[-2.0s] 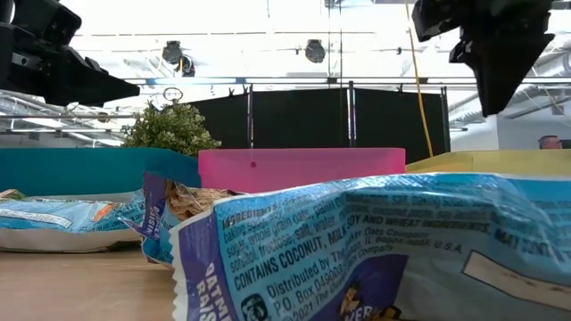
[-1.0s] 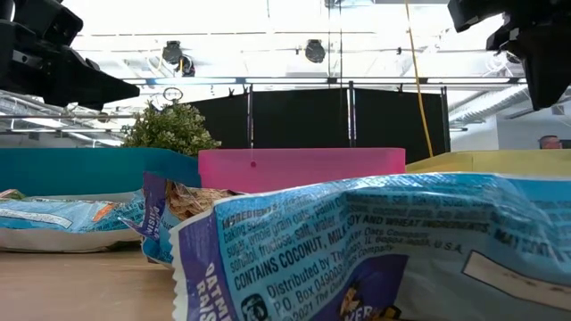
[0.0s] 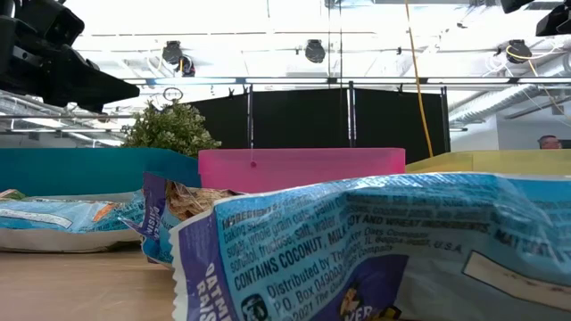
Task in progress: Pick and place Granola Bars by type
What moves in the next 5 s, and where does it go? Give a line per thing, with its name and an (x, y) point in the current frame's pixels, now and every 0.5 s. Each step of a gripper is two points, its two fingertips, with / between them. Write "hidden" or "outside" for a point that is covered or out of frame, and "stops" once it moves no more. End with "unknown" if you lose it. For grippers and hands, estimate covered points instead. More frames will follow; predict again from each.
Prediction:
robot's left gripper: (138, 91)/(136, 89) (138, 91)/(136, 90) (137, 95)/(135, 94) (137, 96)/(135, 95) (136, 99)/(134, 98) (137, 98)/(135, 97) (140, 82)/(137, 81) (138, 72)/(136, 71) (172, 54)/(158, 46) (200, 81)/(191, 74) (173, 105)/(129, 91)
robot's right gripper: outside outside outside outside outside outside outside outside (513, 90)/(513, 90) (520, 83)/(520, 83) (448, 52)/(448, 52)

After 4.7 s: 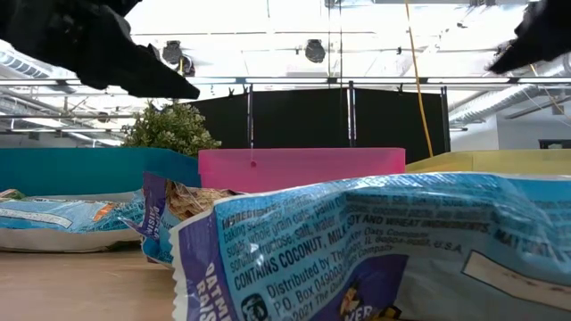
blue and orange granola bar: (61, 225) (61, 225) (61, 225) (55, 223) (49, 221) (44, 141) (96, 46) hidden hidden hidden hidden
robot's left gripper: (199, 94)/(184, 86) (154, 121)/(99, 103) (70, 159)/outside (79, 216)/outside (31, 233)/outside outside (105, 25)/(98, 24) (97, 171)/(93, 172) (104, 176)/(94, 180) (125, 158)/(102, 168) (172, 38)/(124, 3)
robot's right gripper: (484, 72)/(484, 72) (435, 51)/(435, 51) (432, 54)/(432, 54) (429, 53)/(429, 53) (423, 53)/(423, 53) stops

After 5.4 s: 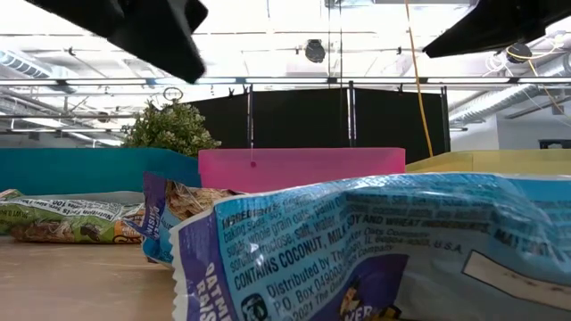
blue and purple granola bar: (203, 223) (203, 223) (203, 223) (203, 223) (206, 223) (216, 223) (225, 223) hidden (321, 15) (303, 121) hidden
robot's left gripper: (202, 76)/(114, 33) outside (141, 18)/(115, 1) (168, 61)/(71, 14) (237, 134)/(142, 125) (274, 215)/(221, 236) (263, 229)/(217, 248) (265, 211)/(257, 215) (287, 23)/(286, 21) (271, 153)/(271, 154) (266, 131)/(263, 130)
robot's right gripper: (419, 55)/(419, 55) (415, 70)/(415, 70) (393, 70)/(393, 70) (390, 73)/(390, 73) (390, 74)/(390, 74) (390, 74)/(390, 74) (390, 74)/(390, 74) (390, 74)/(390, 74) (390, 74)/(390, 74) (389, 79)/(389, 79) (381, 81)/(381, 81)

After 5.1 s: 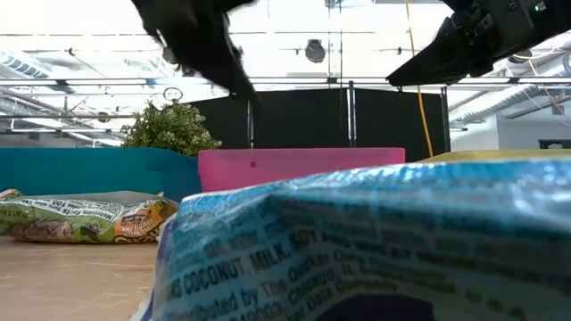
robot's left gripper: (259, 100)/(252, 95) (149, 52)/(148, 52) (130, 88)/(129, 88) (131, 81)/(130, 80) (132, 80)/(130, 80) (133, 76)/(130, 75) (134, 77)/(129, 75) (133, 82)/(128, 80) (132, 82)/(128, 81) (130, 92)/(126, 90) (130, 93)/(125, 91)
robot's right gripper: (381, 83)/(381, 83) (382, 83)/(382, 83) (371, 85)/(371, 85) (392, 7)/(392, 7) outside outside outside outside outside outside/(532, 180) outside/(569, 272)

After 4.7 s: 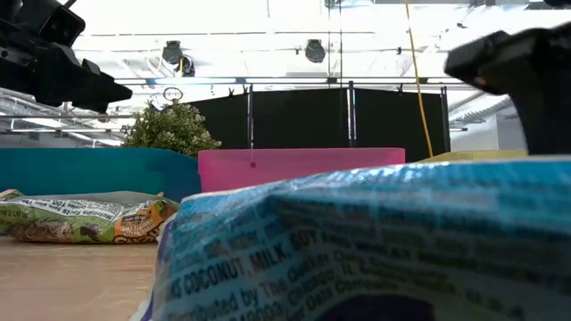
green and red granola bar: hidden hidden (468, 105) (472, 92) (500, 151) hidden hidden hidden hidden hidden hidden
robot's left gripper: (130, 93)/(125, 91) (130, 93)/(125, 91) (130, 92)/(125, 91) (130, 93)/(125, 91) (130, 91)/(126, 90) (122, 88)/(116, 86) (134, 55)/(130, 51) (139, 105)/(139, 105) (158, 92)/(155, 89) (200, 83)/(190, 81) (140, 141)/(105, 142)
robot's right gripper: outside/(552, 219) outside (434, 90)/(430, 91) (468, 110)/(467, 109) (498, 178)/(497, 177) (478, 177)/(470, 168) (387, 95)/(386, 94) (363, 77)/(363, 77) (359, 72)/(359, 72) stops

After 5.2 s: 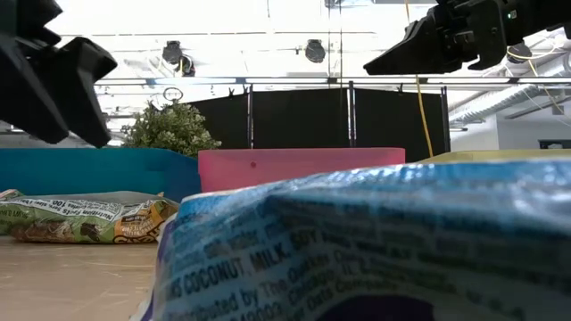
green and orange granola bar: (82, 218) (82, 218) (79, 211) (30, 225) (36, 227) (43, 202) (73, 93) hidden hidden hidden hidden
robot's left gripper: (106, 141)/(60, 137) (44, 180)/outside (6, 231)/outside outside outside outside outside (81, 151)/(77, 153) (74, 189)/(66, 192) (105, 148)/(77, 152) (132, 59)/(130, 59)

